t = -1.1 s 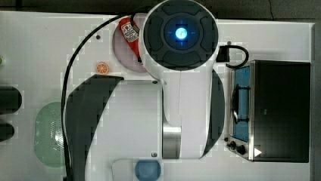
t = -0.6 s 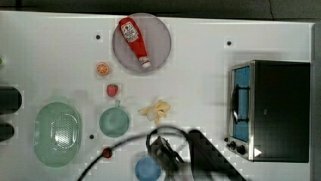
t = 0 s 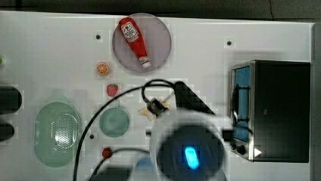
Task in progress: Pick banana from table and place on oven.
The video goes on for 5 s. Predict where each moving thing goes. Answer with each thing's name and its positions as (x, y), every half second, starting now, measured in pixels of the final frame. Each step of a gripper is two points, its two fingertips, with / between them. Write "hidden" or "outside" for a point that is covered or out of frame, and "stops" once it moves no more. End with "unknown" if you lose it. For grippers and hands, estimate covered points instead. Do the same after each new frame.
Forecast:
peeled yellow banana: (155, 111) (155, 111) (155, 111) (155, 111) hidden hidden hidden hidden hidden (209, 100) hidden
gripper: (185, 136)/(161, 111) (175, 123)/(157, 105) (171, 112)/(154, 97) (166, 116)/(152, 101) (157, 117)/(147, 107) (157, 115)/(152, 109) (158, 98)/(152, 91) (162, 106)/(154, 96) (179, 102)/(170, 91) (243, 99)/(233, 89) (300, 122)/(291, 112)

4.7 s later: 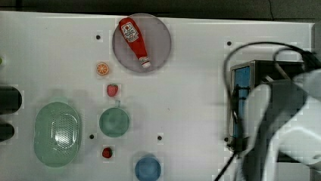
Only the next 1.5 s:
gripper: (273, 105)/(264, 96) (313, 135)/(302, 125) (312, 131)/(291, 114) (303, 119)/(278, 101)

